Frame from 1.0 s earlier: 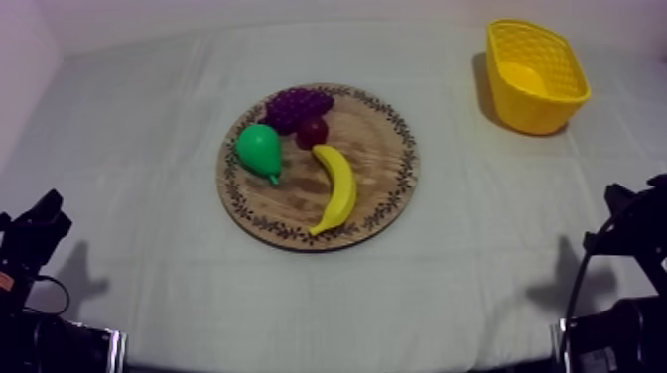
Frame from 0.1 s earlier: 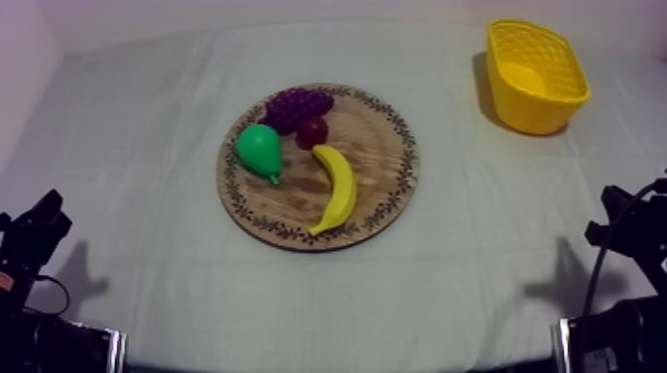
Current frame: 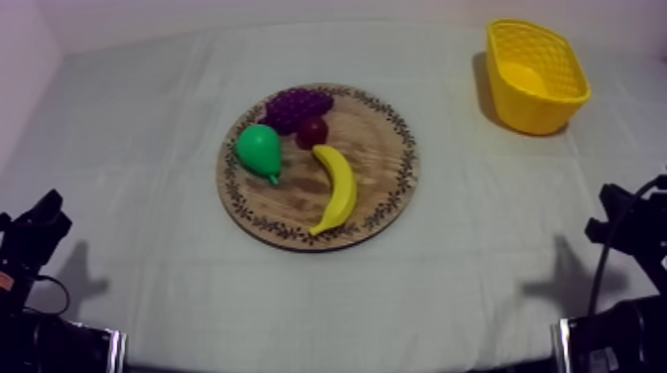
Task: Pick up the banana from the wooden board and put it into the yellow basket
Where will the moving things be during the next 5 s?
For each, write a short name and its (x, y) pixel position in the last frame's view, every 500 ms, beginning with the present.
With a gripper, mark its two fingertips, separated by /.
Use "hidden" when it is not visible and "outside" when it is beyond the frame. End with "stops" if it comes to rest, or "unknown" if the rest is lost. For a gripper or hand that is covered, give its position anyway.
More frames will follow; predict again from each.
robot's right gripper: (604, 191)/(607, 190) (594, 126)/(595, 126) (528, 107)/(528, 107) (449, 180)/(450, 179) (389, 169)/(390, 169) (374, 146)/(401, 139) (368, 149)/(412, 132) (364, 160)/(403, 144) (344, 184)/(381, 168) (328, 174)/(366, 159) (327, 186)/(362, 172)

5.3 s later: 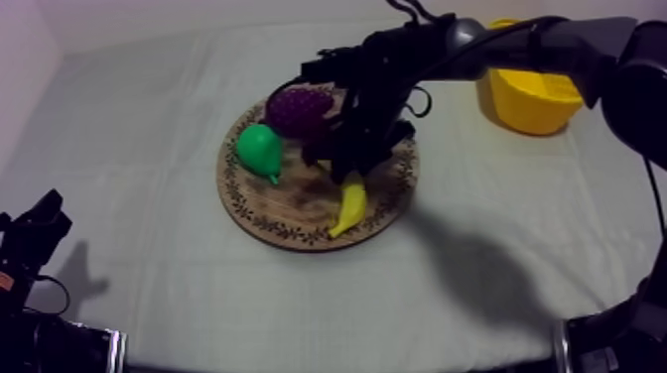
yellow banana: (349, 191) (370, 153) (467, 29) (514, 39) (550, 50) (544, 63) (538, 76) (534, 84) stops
dark red cherry: (315, 132) (322, 130) (329, 134) (319, 141) (311, 147) (312, 146) stops
robot's right gripper: (336, 178)/(358, 170) (360, 144)/(377, 137) (462, 30)/(478, 31) (546, 27)/(560, 32) (540, 51)/(553, 55) (529, 67)/(542, 70) (526, 59)/(548, 65) (564, 50)/(566, 50) (597, 86)/(598, 86) (598, 201)/(599, 201) (614, 196)/(615, 196)

